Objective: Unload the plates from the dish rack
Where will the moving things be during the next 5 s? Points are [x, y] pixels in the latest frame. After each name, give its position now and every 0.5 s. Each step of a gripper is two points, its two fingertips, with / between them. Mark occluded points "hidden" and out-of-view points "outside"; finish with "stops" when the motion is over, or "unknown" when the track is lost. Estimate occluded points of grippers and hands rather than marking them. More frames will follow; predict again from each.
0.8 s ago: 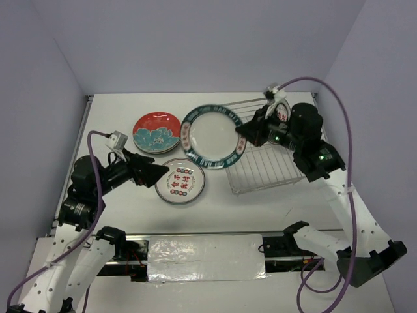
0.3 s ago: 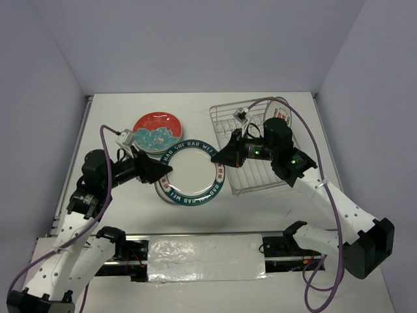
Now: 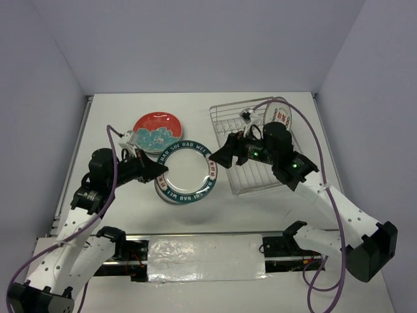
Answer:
green-rimmed white plate: [186, 172] [177, 180] [174, 182] [175, 182] [179, 181] stops
white plate with red characters: [278, 119] [278, 119] [278, 120] [278, 121] [278, 121] [275, 119] [274, 104] [225, 140] [194, 161] [180, 167] [176, 175]
robot's left gripper: [166, 167]/[166, 167] [155, 177]/[160, 176] [147, 185]/[165, 177] [151, 188]/[168, 181] [155, 187]/[173, 181] [148, 184]/[167, 178] [138, 168]/[159, 164] [152, 158]/[167, 165] [162, 159]/[173, 163] [162, 165]/[162, 165] [156, 172]/[172, 167]
robot's right gripper: [211, 155]/[223, 150] [243, 148]/[263, 147] [250, 138]/[273, 138] [273, 120]/[295, 121] [278, 115]/[299, 116] [283, 118]/[289, 118] [293, 111]/[293, 111] [250, 133]/[250, 133] [215, 163]/[215, 163] [220, 153]/[237, 151] [234, 161]/[254, 159]

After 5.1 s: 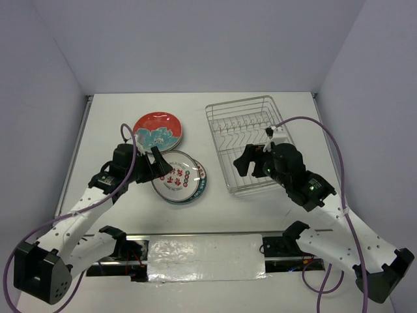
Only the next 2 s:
robot's left gripper: [154, 173]/[172, 168] [152, 180]/[170, 174] [150, 182]/[169, 177] [114, 151]/[138, 145] [76, 172]/[103, 162]
robot's right gripper: [235, 162]/[254, 160] [237, 165]/[257, 162] [241, 168]/[261, 163] [273, 157]/[299, 157] [299, 172]/[326, 172]

